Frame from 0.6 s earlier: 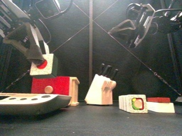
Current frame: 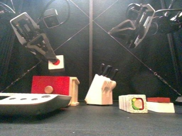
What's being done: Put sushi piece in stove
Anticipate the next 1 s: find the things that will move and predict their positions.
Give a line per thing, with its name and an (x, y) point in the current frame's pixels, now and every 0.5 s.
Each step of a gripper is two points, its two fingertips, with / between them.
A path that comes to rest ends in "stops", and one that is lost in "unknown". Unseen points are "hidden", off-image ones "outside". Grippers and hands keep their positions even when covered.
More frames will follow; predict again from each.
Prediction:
sushi piece with red center: (56, 64) (49, 60) (51, 71)
left gripper: (57, 61)/(57, 62) (49, 58)/(49, 59) (51, 70)/(51, 71)
right gripper: (108, 33)/(109, 34) (107, 34)/(108, 36) (103, 37)/(104, 39)

